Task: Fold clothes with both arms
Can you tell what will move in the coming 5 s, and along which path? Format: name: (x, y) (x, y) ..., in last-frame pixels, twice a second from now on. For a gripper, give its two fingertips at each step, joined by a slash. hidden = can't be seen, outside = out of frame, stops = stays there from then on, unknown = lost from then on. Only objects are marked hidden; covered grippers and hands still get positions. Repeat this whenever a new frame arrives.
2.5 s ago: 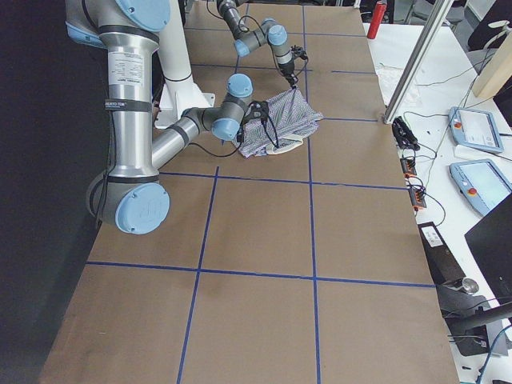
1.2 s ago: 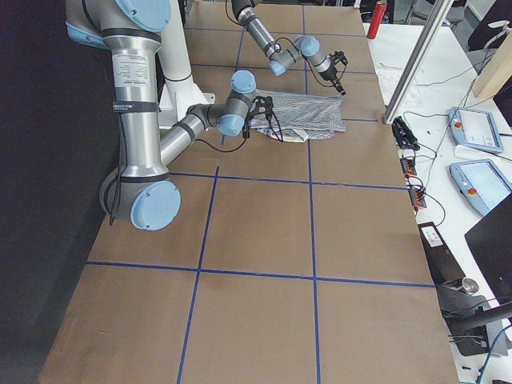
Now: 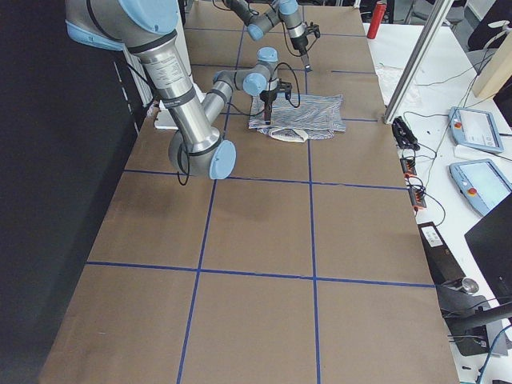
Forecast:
robot's right gripper: (269, 112)/(268, 124) (263, 116)/(262, 127) (259, 121)/(258, 131) (260, 125)/(259, 135) (260, 138)/(259, 147) (266, 136)/(266, 146) (286, 118)/(288, 128) (295, 118)/(299, 127) (295, 123)/(299, 132) (296, 127)/(299, 136) (296, 142)/(300, 152)

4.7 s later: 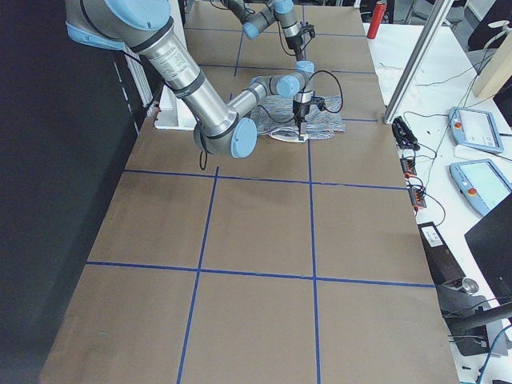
robot's left gripper: (302, 64)/(304, 72) (302, 64)/(304, 72) (301, 65)/(303, 73) (287, 72)/(292, 79) (284, 71)/(288, 77) (282, 67)/(287, 73) (282, 67)/(286, 72) (273, 72)/(279, 78) (259, 81)/(266, 89) (260, 87)/(267, 96) (260, 88)/(266, 96)
robot's right gripper: (297, 131)/(300, 140) (297, 150)/(302, 160) (304, 134)/(310, 145) (302, 116)/(306, 129) (318, 122)/(324, 133) (325, 133)/(332, 143) (333, 137)/(340, 146) (323, 122)/(328, 134) (299, 113)/(300, 127) (294, 110)/(295, 124) (293, 108)/(294, 122)

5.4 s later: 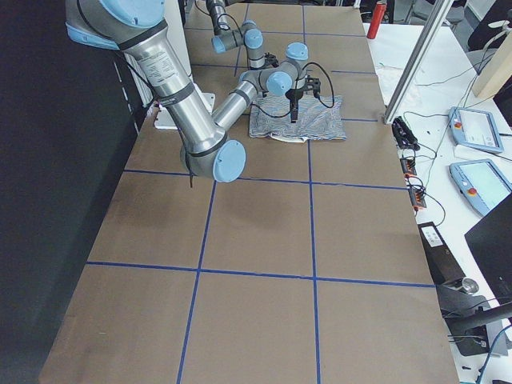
robot's left gripper: (258, 89)/(265, 97) (259, 91)/(263, 96) (257, 94)/(258, 95) (255, 93)/(255, 93) stops
robot's right gripper: (292, 108)/(293, 122) (292, 109)/(293, 123) (292, 110)/(293, 124) (289, 109)/(289, 123) (272, 102)/(266, 115) (267, 110)/(256, 120) (265, 117)/(252, 125) (263, 118)/(250, 126) (263, 120)/(251, 127) (261, 123)/(253, 128) (258, 124)/(256, 126)

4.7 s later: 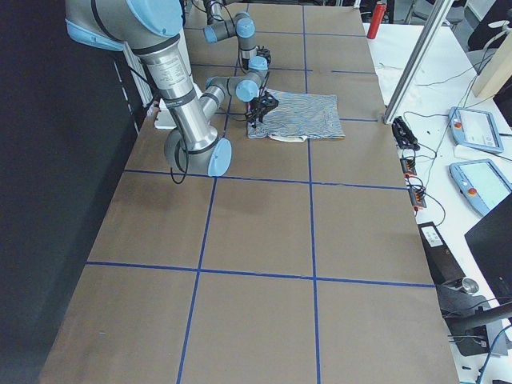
striped shirt: (294, 115) (290, 115) (285, 115) (280, 114) (283, 114) (287, 114) (293, 113) (297, 113) stops
robot's left gripper: (254, 89)/(254, 89) (254, 89)/(254, 89) (252, 88)/(252, 88) (235, 83)/(235, 83) (238, 79)/(238, 79) (253, 75)/(253, 75) (267, 79)/(267, 79) (305, 74)/(309, 77) (311, 65)/(318, 73) (309, 56)/(315, 63) (311, 47)/(316, 55)
robot's right gripper: (260, 123)/(253, 127) (257, 124)/(256, 124) (256, 120)/(256, 121) (244, 117)/(243, 118) (249, 114)/(248, 114) (263, 111)/(263, 112) (278, 108)/(277, 109) (316, 111)/(314, 114) (327, 109)/(323, 121) (312, 101)/(311, 113) (298, 108)/(301, 117)

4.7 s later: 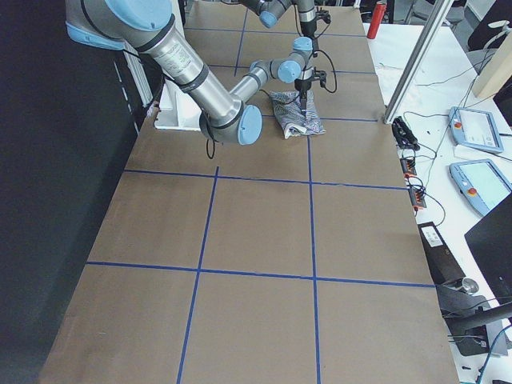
robot's left gripper: (310, 50)/(315, 58) (311, 46)/(316, 54) (312, 44)/(318, 52) (312, 43)/(318, 51) (311, 47)/(317, 54) (306, 65)/(313, 72) (305, 81)/(311, 88) (301, 89)/(305, 93) (305, 89)/(305, 89) (314, 81)/(314, 82) (316, 78)/(318, 81)
robot's right gripper: (304, 102)/(304, 114) (299, 112)/(303, 121) (315, 120)/(321, 127) (338, 120)/(346, 126) (346, 116)/(353, 123) (346, 112)/(354, 122) (344, 113)/(351, 126) (343, 114)/(350, 128) (343, 114)/(350, 127) (341, 113)/(348, 126) (339, 117)/(345, 131)

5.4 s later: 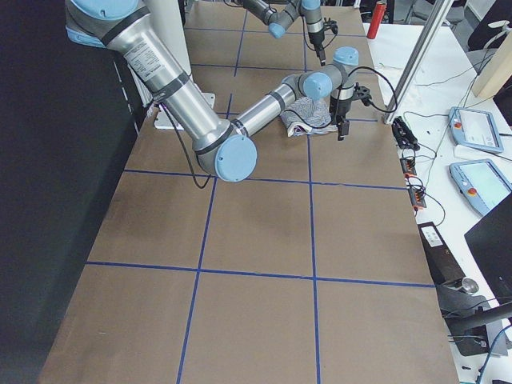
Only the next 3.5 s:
robot's left gripper: (320, 56)/(323, 64) (320, 19)/(319, 28) outside outside outside outside stops
robot's right gripper: (333, 127)/(340, 141) (327, 158)/(337, 176) (297, 220)/(308, 246) (283, 241)/(293, 269) (293, 243)/(299, 272) stops

